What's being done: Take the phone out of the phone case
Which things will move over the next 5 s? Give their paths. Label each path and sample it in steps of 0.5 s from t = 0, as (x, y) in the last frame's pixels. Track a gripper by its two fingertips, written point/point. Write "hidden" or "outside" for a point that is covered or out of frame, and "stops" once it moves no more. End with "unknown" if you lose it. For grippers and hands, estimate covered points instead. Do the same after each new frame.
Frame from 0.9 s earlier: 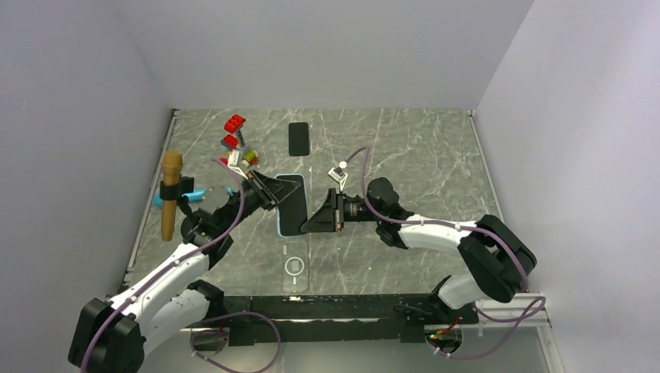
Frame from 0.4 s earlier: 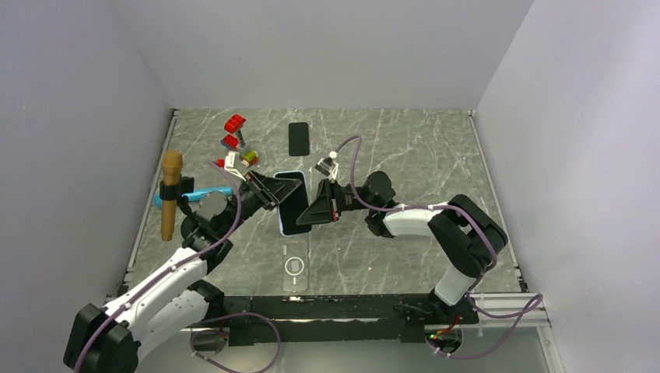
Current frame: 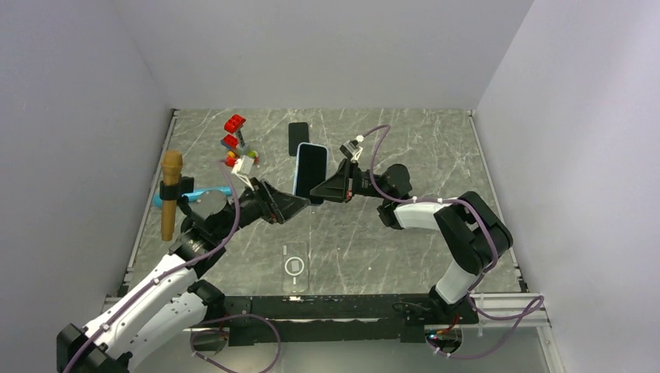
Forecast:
black smartphone: (310, 172) (311, 172) (313, 171) (313, 168) (310, 172) (314, 163) (318, 153) (323, 144) (320, 139) stops
light blue phone case: (310, 173) (311, 173) (313, 171) (313, 169) (309, 174) (302, 179) (296, 184) (289, 189) (294, 191) (298, 192) (304, 197)
robot's left gripper: (299, 197)/(309, 200) (302, 204)/(312, 208) (303, 199)/(310, 201) (305, 195)/(309, 195) (304, 190)/(306, 189) (280, 162)/(282, 162) (279, 181)/(280, 181) (279, 203)/(281, 203) (285, 205)/(286, 205) (287, 205)/(289, 205) (294, 209)/(295, 209)
robot's right gripper: (310, 193)/(309, 193) (312, 191)/(311, 191) (313, 189)/(313, 190) (312, 185)/(312, 185) (307, 191)/(307, 191) (315, 222)/(316, 222) (336, 179)/(336, 179) (324, 156)/(325, 156) (320, 151)/(321, 151) (319, 148)/(321, 149) (315, 138)/(326, 144)

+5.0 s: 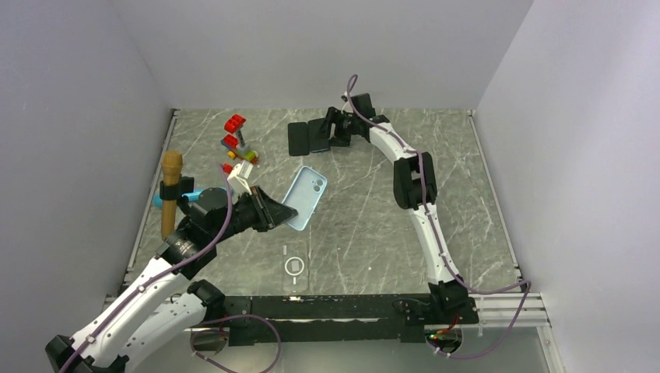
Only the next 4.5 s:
light blue phone case: (304, 198) (293, 201) (295, 206) (298, 209) (323, 239) (330, 261) (322, 265) stops
robot's left gripper: (294, 210)/(296, 210) (287, 214)/(288, 213) (289, 218)/(290, 218) (292, 223)/(295, 222) (271, 219)/(290, 212) (268, 225)/(288, 218) (268, 225)/(288, 218) (267, 224)/(287, 218) (239, 196)/(260, 200) (177, 189)/(206, 194)
robot's right gripper: (316, 138)/(328, 144) (342, 189)/(355, 196) (307, 207)/(315, 211) (305, 215)/(305, 215) (334, 242)/(334, 242) (341, 265)/(341, 265) (331, 266)/(332, 266) (327, 258)/(345, 260) (360, 187)/(389, 186) (423, 157)/(456, 162)

